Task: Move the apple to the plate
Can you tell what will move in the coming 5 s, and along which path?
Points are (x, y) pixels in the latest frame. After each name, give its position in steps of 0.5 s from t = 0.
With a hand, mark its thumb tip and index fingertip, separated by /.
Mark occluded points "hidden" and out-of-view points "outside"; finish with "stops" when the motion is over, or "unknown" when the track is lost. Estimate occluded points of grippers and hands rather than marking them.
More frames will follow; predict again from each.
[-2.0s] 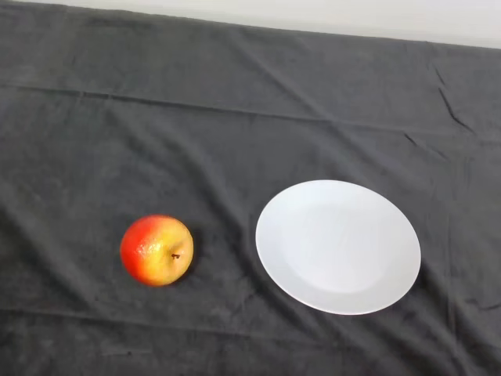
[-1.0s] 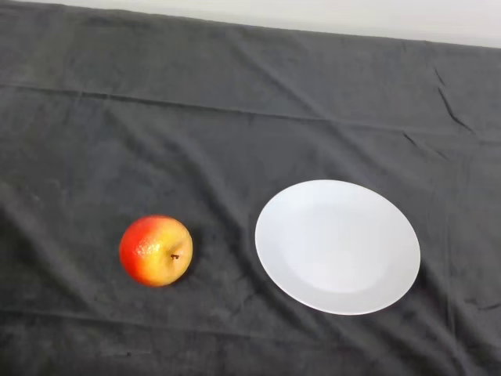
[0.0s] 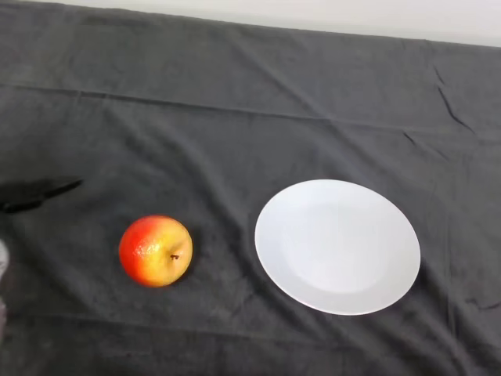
red and yellow apple: (157, 251) (157, 251) (158, 248) (153, 241) (164, 230) (170, 215) (220, 204) (280, 215) (311, 215) (330, 237) (339, 237)
black robot hand: (81, 182)/(0, 47) (144, 217)/(20, 63) (188, 259)/(105, 101) (199, 292)/(137, 143) (201, 258)/(197, 187) (203, 248)/(204, 177) (257, 237)/(255, 164) (313, 254)/(323, 179) (342, 255)/(357, 182) (359, 280)/(379, 208) (366, 295)/(380, 154)

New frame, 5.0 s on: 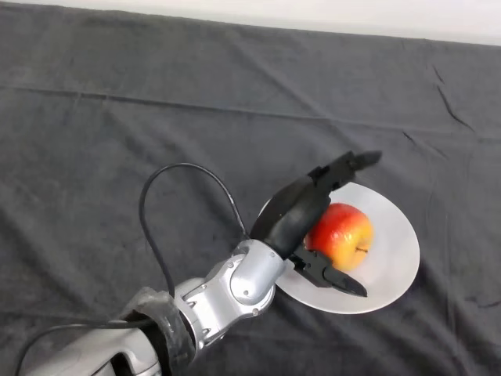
red and yellow apple: (339, 237) (324, 234) (317, 229) (310, 229) stops
black robot hand: (366, 295)/(380, 154) (356, 296)/(357, 126) (301, 241)/(280, 74) (230, 199)/(154, 30) (122, 177)/(0, 23) outside outside outside outside outside outside

